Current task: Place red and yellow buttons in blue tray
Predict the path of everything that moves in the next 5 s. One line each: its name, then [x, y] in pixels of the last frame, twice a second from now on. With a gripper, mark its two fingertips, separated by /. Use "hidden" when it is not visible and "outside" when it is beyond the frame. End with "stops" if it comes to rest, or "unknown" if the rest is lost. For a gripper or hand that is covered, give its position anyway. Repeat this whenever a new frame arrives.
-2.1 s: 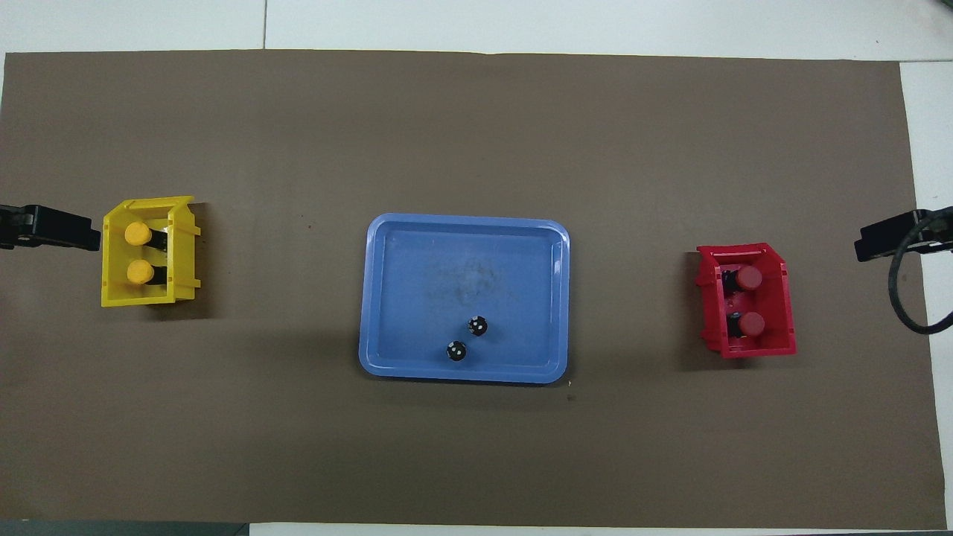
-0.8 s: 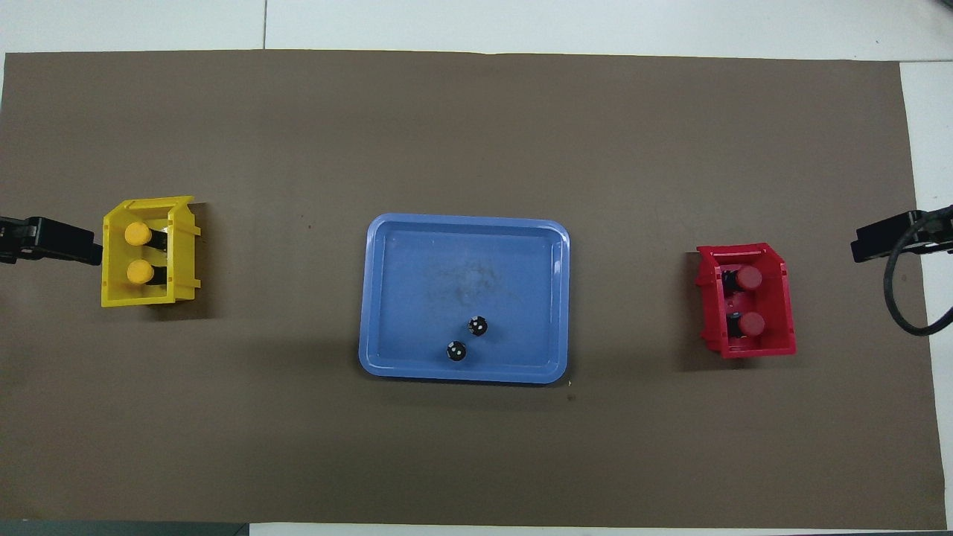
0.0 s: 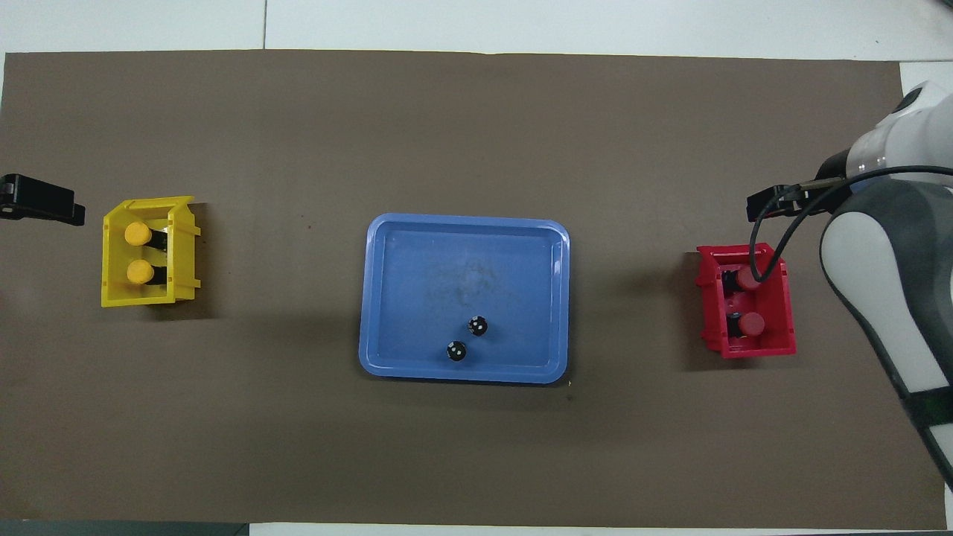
yellow button: [144, 235] [144, 235] [144, 235] [144, 235] [138, 226] [131, 215] [208, 203] [319, 234] [348, 247] [338, 246] [337, 246]
red button: [743, 278] [743, 278] [743, 278] [743, 278] [743, 278] [743, 278] [763, 264] [740, 225] [713, 204] [654, 202] hidden
robot's left gripper: [72, 215]/outside [60, 201]/outside [101, 199]/[50, 199] [136, 211]/[95, 211] [152, 227]/[114, 228] [138, 212]/[113, 213] [181, 176]/[152, 178] [329, 219]/[304, 223] [364, 240]/[338, 245] [344, 232]/[318, 237] [342, 232]/[317, 237]
robot's right gripper: [810, 207]/[752, 213] [768, 234]/[726, 239] [765, 257]/[726, 260] [760, 268]/[723, 270] [760, 273]/[724, 276] [759, 277]/[728, 280] [771, 268]/[747, 271] [765, 212]/[736, 215] [729, 203]/[700, 204] [668, 195]/[640, 194] [534, 229]/[509, 227]

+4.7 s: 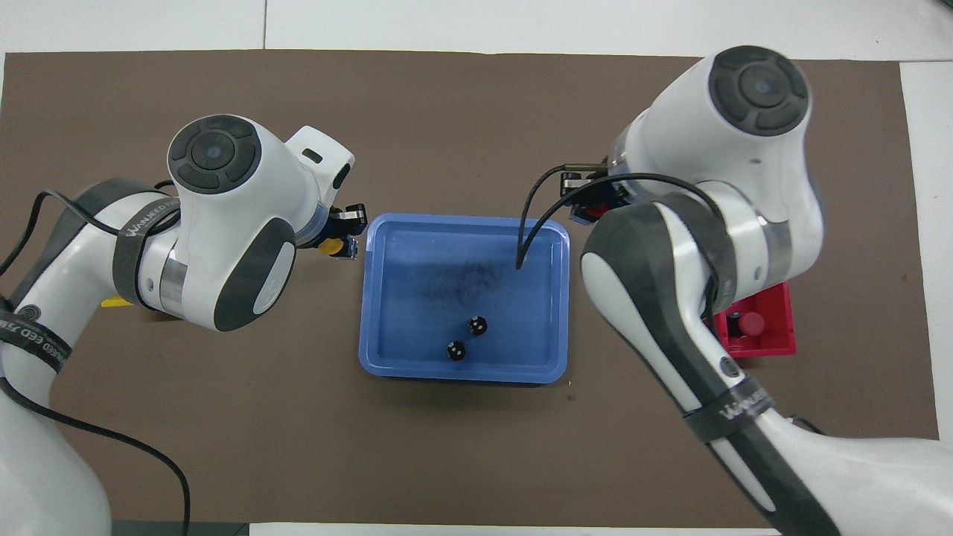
yellow button: [337, 246] [337, 246] [337, 246] [389, 259] [424, 264] stops
red button: [591, 210] hidden [482, 256] stops
red button: [746, 323] [746, 323] [746, 323] [746, 323] [746, 323] [746, 323] [746, 323] [746, 323] [744, 306] [742, 274] hidden
robot's left gripper: [342, 232]/[317, 237] [342, 232]/[317, 237] [342, 232]/[317, 237] [385, 242]/[360, 246] [436, 251]/[412, 254] [435, 251]/[406, 256] [375, 245]/[309, 251] [88, 229]/[12, 227] [32, 242]/outside [24, 243]/outside [30, 242]/outside
robot's right gripper: [605, 207]/[577, 205] [506, 245]/[481, 243] [510, 258]/[472, 254] [723, 220]/[664, 218] [776, 288]/[729, 289] [776, 303]/[734, 307] [769, 312]/[732, 316] [765, 322]/[730, 325] [761, 323]/[738, 326] [713, 254]/[686, 256] [548, 263]/[522, 261]

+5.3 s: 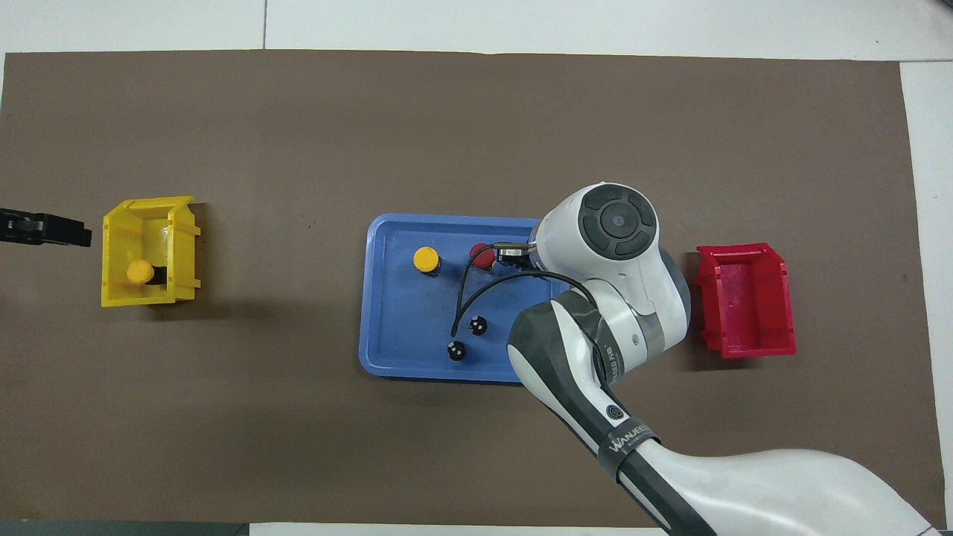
yellow button: [146, 272] [146, 272] [146, 272] [138, 261] [189, 238] [345, 258] [386, 267] stops
robot's left gripper: [80, 236]/[18, 233] [141, 253]/[102, 252] [157, 269]/[122, 268] [152, 266]/[127, 265] [184, 222]/[155, 221] [377, 257]/[351, 259] [394, 258]/[370, 260] [400, 255]/[362, 259] [311, 226]/[246, 228] [102, 225]/[27, 227] [86, 232]/[10, 232]
robot's right gripper: [543, 264]/[519, 262] [562, 270]/[516, 267] [728, 229]/[660, 213] [912, 245]/[829, 235] outside/[871, 244] [950, 252]/[866, 245] outside/[868, 245] outside/[868, 245] outside/[869, 245] [947, 249]/[862, 244] [941, 251]/[856, 248]

